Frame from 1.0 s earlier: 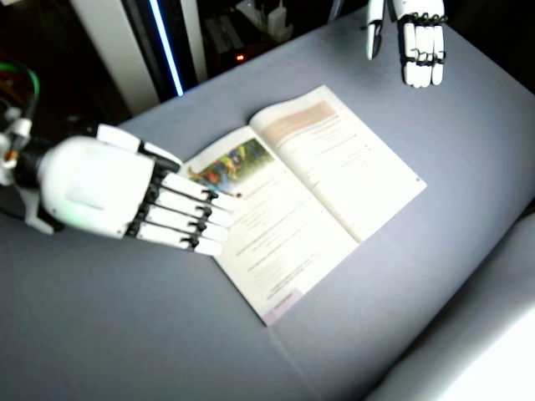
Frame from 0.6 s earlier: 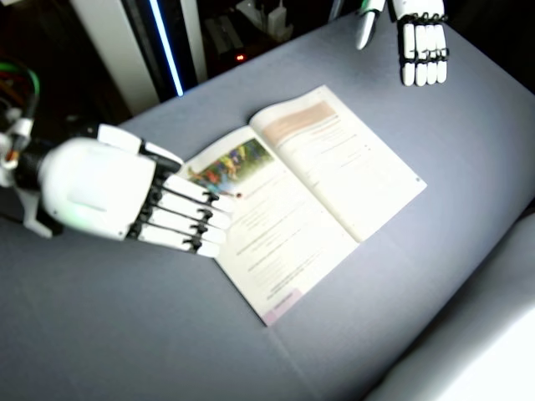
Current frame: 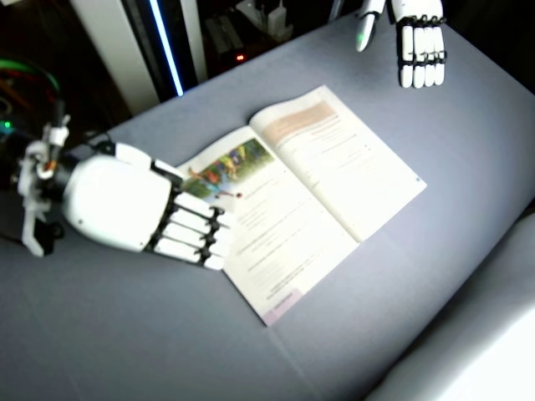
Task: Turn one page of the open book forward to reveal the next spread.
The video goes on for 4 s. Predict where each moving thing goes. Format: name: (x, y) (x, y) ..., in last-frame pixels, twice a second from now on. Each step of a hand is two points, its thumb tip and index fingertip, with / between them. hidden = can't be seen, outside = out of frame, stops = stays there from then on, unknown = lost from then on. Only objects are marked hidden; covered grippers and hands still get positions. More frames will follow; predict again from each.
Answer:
printed book page: (257, 217) (257, 217) (262, 214) (284, 189) (321, 170) (338, 165) stops
left white robot hand: (187, 180)/(234, 220) (183, 189)/(229, 233) (190, 185)/(233, 229) (224, 160)/(270, 197) (275, 138)/(320, 169) (320, 115)/(364, 137) (324, 96)/(377, 115) (283, 80)/(347, 105) (243, 63)/(317, 94)
right white robot hand: (359, 50)/(405, 86) (358, 50)/(405, 87) (356, 51)/(403, 89) (356, 52)/(402, 89) (360, 50)/(408, 87) (366, 43)/(420, 79) (374, 31)/(432, 63) (379, 18)/(441, 46) (383, 5)/(449, 29)

